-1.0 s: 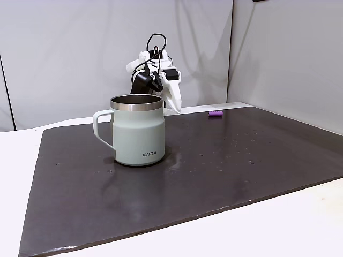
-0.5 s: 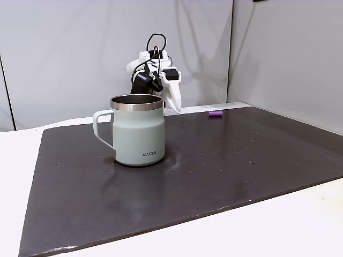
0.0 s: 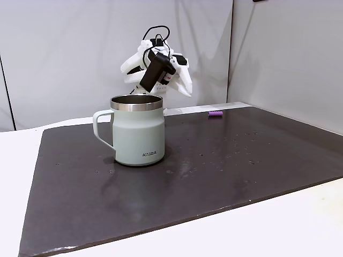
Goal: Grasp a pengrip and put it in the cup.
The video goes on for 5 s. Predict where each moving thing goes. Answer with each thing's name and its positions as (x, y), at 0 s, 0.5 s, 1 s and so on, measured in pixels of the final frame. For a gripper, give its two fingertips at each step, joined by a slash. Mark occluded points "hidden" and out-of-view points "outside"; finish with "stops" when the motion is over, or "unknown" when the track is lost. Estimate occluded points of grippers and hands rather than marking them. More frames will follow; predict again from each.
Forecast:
purple pen grip: (215, 114) (215, 114) (215, 114) (215, 114) (215, 114) (215, 114) (215, 114) (215, 114) (215, 114) (213, 109) (206, 96)
white robot gripper: (190, 96)/(191, 95) (195, 73)/(197, 71) (204, 66)/(207, 64) (208, 70)/(212, 68) (214, 81)/(217, 77) (215, 94)/(216, 89) (214, 105)/(215, 100) (214, 115)/(215, 110) (216, 117)/(216, 113) (215, 112)/(215, 109) (208, 99)/(210, 96)

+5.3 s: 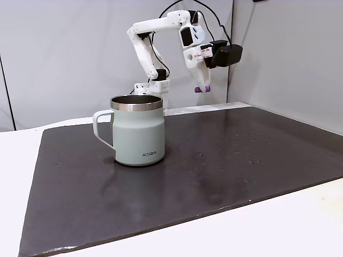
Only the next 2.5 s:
purple pen grip: (202, 89) (181, 79) (158, 67) (142, 57) (140, 54) hidden
white robot gripper: (204, 92)/(207, 89) (181, 81)/(185, 79) (156, 68)/(161, 67) (138, 58)/(145, 57) (136, 54)/(152, 51) (136, 54)/(165, 47)

